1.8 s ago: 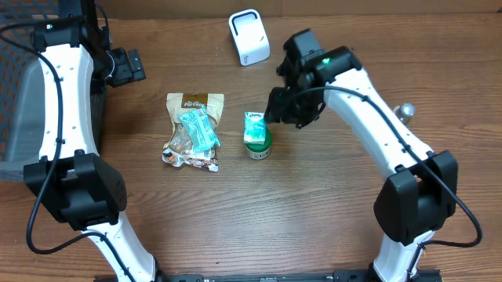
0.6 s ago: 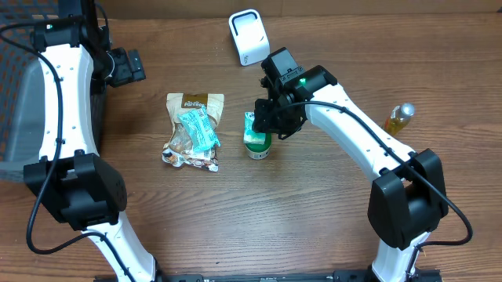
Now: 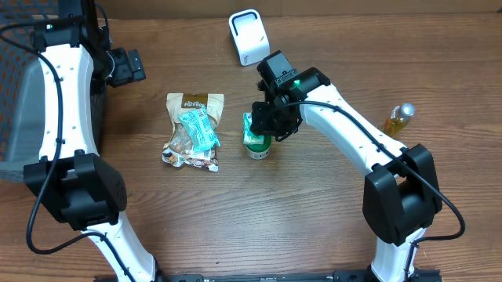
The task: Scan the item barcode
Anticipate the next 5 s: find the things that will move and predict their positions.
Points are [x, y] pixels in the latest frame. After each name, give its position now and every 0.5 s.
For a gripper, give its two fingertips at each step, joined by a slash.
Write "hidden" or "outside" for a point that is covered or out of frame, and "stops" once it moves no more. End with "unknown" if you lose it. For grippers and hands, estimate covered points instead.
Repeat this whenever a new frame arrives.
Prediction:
teal tissue pack: [253, 128] [253, 128] [253, 128] [252, 132] [257, 128] [272, 126] [282, 129] [294, 123] [313, 119] [318, 118] [318, 118]
robot's right gripper: [256, 133]/[261, 133] [257, 133]/[260, 133] [257, 134]/[262, 134] [260, 135]/[260, 135] [262, 133]/[262, 133] [281, 128]/[281, 128] [292, 133]/[292, 133] [297, 127]/[297, 127] [327, 123]/[327, 123] stops

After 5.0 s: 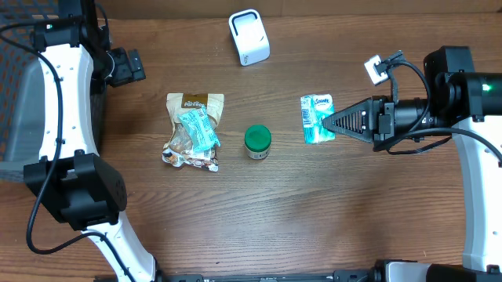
teal tissue pack: [318, 118] [317, 119] [315, 120] [307, 125] [305, 127] [306, 126] [307, 118] [304, 62] hidden [252, 11] [267, 26]
robot's right gripper: [327, 123]/[327, 123] [327, 123]/[327, 123] [322, 126]/[322, 126] [315, 131]/[315, 131] [315, 131]/[315, 131] [316, 128]/[316, 128] [316, 123]/[316, 123] [314, 69]/[314, 69] [286, 19]/[286, 19] [258, 23]/[258, 23] [256, 21]/[256, 21]

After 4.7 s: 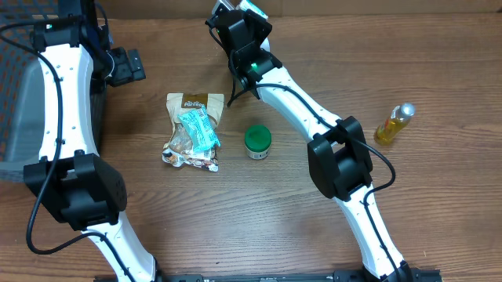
teal tissue pack: [252, 11] [277, 36] [303, 60] [329, 85] [334, 132] [338, 146] stops
robot's right gripper: [257, 18]/[257, 18] [258, 27]/[258, 27] [274, 26]/[274, 26] [332, 81]/[332, 81] [337, 134]/[337, 134] [340, 143]/[346, 143] [331, 138]/[359, 138] [300, 123]/[335, 127] [292, 125]/[292, 125] [291, 133]/[291, 133] [301, 139]/[301, 139]

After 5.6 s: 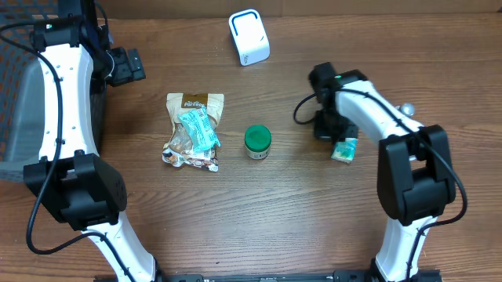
teal tissue pack: [344, 149] [352, 151] [356, 153] [356, 153] hidden hidden hidden hidden hidden hidden [356, 153]
robot's right gripper: [336, 140]/[336, 140] [350, 134]/[350, 134] [300, 110]/[335, 115] [266, 128]/[303, 127] [248, 129]/[286, 128] [244, 124]/[282, 124] [246, 124]/[284, 123] [249, 123]/[286, 123] [250, 124]/[288, 124] [253, 124]/[290, 124] [256, 126]/[292, 127]

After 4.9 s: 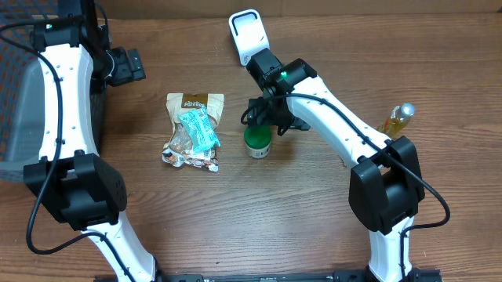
green-lidded jar: [257, 141] [264, 133] [264, 133] [264, 133] [264, 133] [265, 133] [265, 132] [265, 132] [265, 131] [260, 135] [260, 135]
robot's right gripper: [258, 125]/[294, 126] [257, 130]/[294, 131] [255, 129]/[290, 119] [257, 134]/[287, 114] [256, 141]/[280, 117] [249, 137]/[271, 111] [257, 136]/[270, 120] [257, 133]/[273, 120] [258, 126]/[279, 126] [250, 129]/[279, 135] [249, 130]/[278, 121]

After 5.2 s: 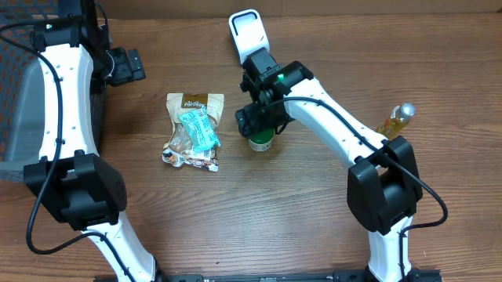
robot's right gripper: [244, 133]/[272, 121] [253, 134]/[273, 124] [257, 132]/[278, 129] [252, 134]/[287, 133] [253, 131]/[289, 130] [255, 134]/[287, 133] [254, 134]/[288, 134] [255, 134]/[287, 134] [254, 134]/[288, 134] [255, 134]/[286, 134] [251, 136]/[281, 135]

